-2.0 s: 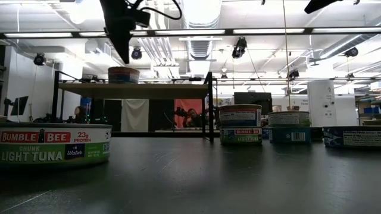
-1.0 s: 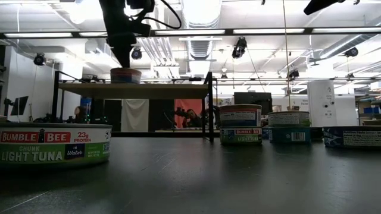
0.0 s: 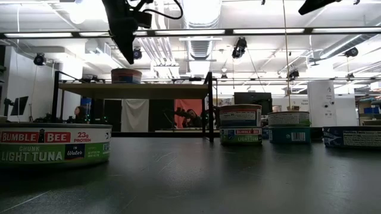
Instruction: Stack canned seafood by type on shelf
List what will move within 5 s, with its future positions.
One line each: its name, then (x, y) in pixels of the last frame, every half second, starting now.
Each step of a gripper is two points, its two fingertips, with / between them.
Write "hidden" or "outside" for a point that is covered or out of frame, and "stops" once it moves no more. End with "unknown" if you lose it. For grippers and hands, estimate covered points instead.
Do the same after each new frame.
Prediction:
orange and blue seafood can: (126, 77) (126, 77) (127, 77) (128, 78) (130, 80) (131, 80) (132, 80) (139, 81) (151, 82) (163, 83) (161, 83)
left gripper: (131, 65)/(133, 64) (127, 59)/(130, 58) (128, 68)/(131, 68) (130, 72)/(133, 72) (132, 74)/(135, 74) (132, 75)/(135, 74) (130, 75)/(133, 75) (137, 77)/(140, 77) (151, 78)/(154, 78) (163, 79)/(166, 78) (160, 72)/(163, 71)

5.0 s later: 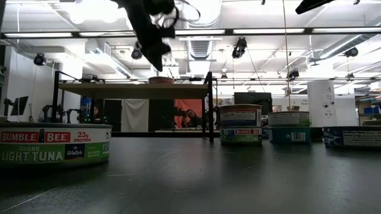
dark blue tuna can: (355, 137) (355, 137) (355, 137) (355, 137) (355, 137) (355, 137) (354, 137) (345, 138) (321, 140) stops
left gripper: (160, 72)/(163, 71) (170, 8)/(171, 5) (154, 20)/(155, 17) (147, 35)/(149, 32) (149, 38)/(150, 34) (150, 40)/(151, 37) (150, 38)/(152, 35) (151, 38)/(152, 34) (151, 36)/(153, 33) (155, 32)/(156, 27) (175, 39)/(177, 33)
right gripper: (298, 14)/(295, 11) (293, 16)/(288, 9) (279, 28)/(272, 17) (278, 51)/(268, 40) (311, 82)/(300, 75) (339, 109)/(328, 106) (344, 124)/(337, 122) (335, 130)/(328, 129) (309, 124)/(303, 123) (304, 102)/(298, 99) (314, 80)/(308, 78)

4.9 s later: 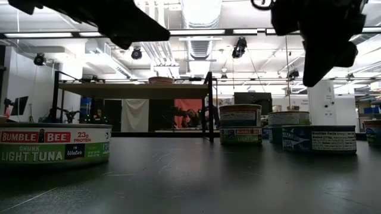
left gripper: (168, 40)/(170, 34) (202, 35)/(205, 29) (242, 42)/(246, 34) (280, 71)/(285, 67) (280, 104)/(285, 100) (283, 118)/(289, 115) (285, 120)/(290, 116) (287, 117)/(292, 113) (290, 117)/(295, 112) (292, 118)/(297, 113) (306, 108)/(311, 102)
right gripper: (310, 87)/(304, 84) (331, 55)/(326, 53) (335, 55)/(330, 53) (339, 87)/(333, 84) (336, 103)/(331, 99) (329, 110)/(323, 105) (324, 119)/(318, 115) (322, 123)/(317, 119) (323, 125)/(318, 121) (320, 120)/(314, 115) (329, 95)/(323, 90)

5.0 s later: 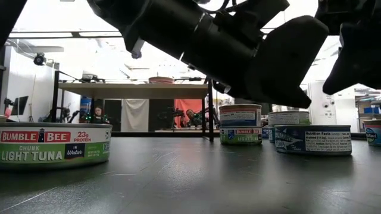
dark blue tuna can: (313, 140) (313, 140) (308, 127) (312, 124) (332, 135) (348, 145) (348, 145) (348, 146) (317, 144) (294, 143) (293, 143)
left gripper: (306, 108)/(311, 102) (301, 119)/(305, 114) (285, 130)/(290, 125) (270, 138)/(276, 134) (257, 143)/(263, 139) (254, 137)/(260, 133) (291, 88)/(297, 81) (312, 57)/(318, 49) (292, 73)/(297, 67) (274, 92)/(279, 88) (268, 111)/(273, 106)
right gripper: (329, 95)/(323, 90) (329, 95)/(323, 90) (329, 95)/(323, 90) (336, 87)/(330, 81) (355, 65)/(350, 60) (371, 52)/(367, 47) (377, 69)/(372, 62) (373, 93)/(367, 86) (361, 122)/(347, 90) (356, 132)/(337, 84) (356, 117)/(341, 78)

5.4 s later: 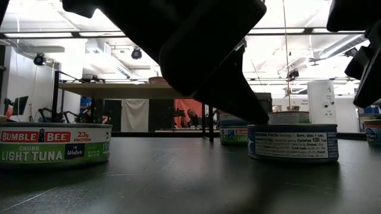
dark blue tuna can: (293, 143) (293, 143) (292, 142) (292, 142) (283, 135) (268, 112) (355, 106) (370, 103) (321, 110) (319, 110) (349, 106)
left gripper: (264, 125)/(269, 121) (262, 126)/(268, 121) (261, 126)/(266, 121) (259, 126)/(265, 121) (255, 132)/(261, 127) (242, 155)/(249, 150) (245, 149)/(251, 143) (246, 146)/(252, 141) (227, 142)/(233, 136) (184, 124)/(191, 119) (157, 55)/(164, 51)
right gripper: (357, 105)/(345, 73) (354, 105)/(346, 73) (352, 104)/(347, 73) (349, 104)/(347, 73) (347, 103)/(347, 73) (347, 103)/(348, 73) (348, 103)/(349, 73) outside outside outside outside

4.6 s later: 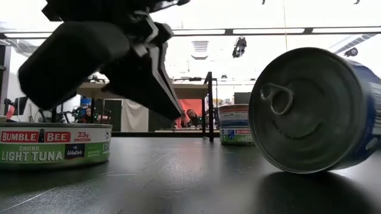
dark blue tuna can: (318, 111) (356, 105) (351, 106) (340, 107) (342, 107) (348, 107) (337, 105) (306, 71) (250, 31) (220, 39) (191, 48)
left gripper: (175, 120)/(182, 116) (153, 39)/(159, 34) (138, 24)/(142, 18) (140, 9)/(143, 7) (141, 0)/(143, 0) (141, 0)/(143, 0) (141, 0)/(143, 0) (141, 0)/(143, 0) outside outside outside
right gripper: outside outside (367, 7)/(380, 12) (332, 16)/(364, 34) (313, 39)/(354, 61) (324, 71)/(351, 81) (338, 74)/(345, 80) (312, 43)/(317, 50) (257, 6)/(264, 16) (225, 20)/(233, 31) (193, 35)/(202, 46)

